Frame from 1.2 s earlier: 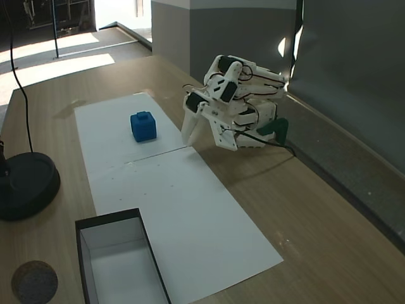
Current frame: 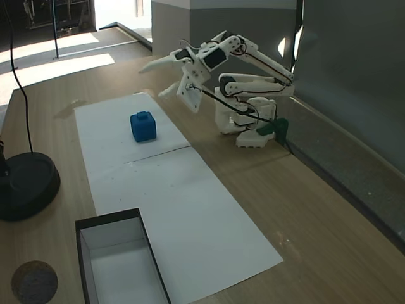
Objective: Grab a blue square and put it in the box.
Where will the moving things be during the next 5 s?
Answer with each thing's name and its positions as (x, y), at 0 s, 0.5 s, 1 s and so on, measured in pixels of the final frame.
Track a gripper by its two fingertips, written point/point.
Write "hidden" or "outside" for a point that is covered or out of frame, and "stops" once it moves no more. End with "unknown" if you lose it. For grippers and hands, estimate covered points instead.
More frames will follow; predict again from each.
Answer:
blue cube: (144, 127) (144, 127) (144, 127) (140, 127) (127, 116) (116, 152) (114, 196) (118, 248) (120, 259) stops
gripper: (157, 96)/(138, 76) (154, 100)/(123, 95) (157, 115)/(127, 119) (156, 127)/(133, 132) (125, 122)/(110, 123) (122, 159)/(107, 156) (115, 207)/(100, 209) (128, 190)/(102, 193) (150, 24)/(150, 24) (178, 45)/(178, 45) (160, 75)/(160, 75)

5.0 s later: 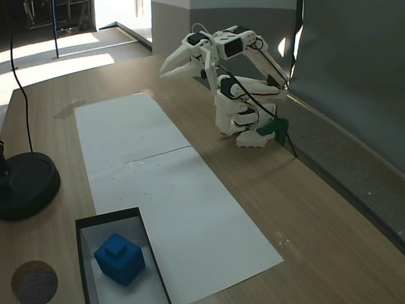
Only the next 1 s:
gripper: (160, 75)/(160, 75) (159, 128)/(159, 128) (182, 141)/(182, 141)

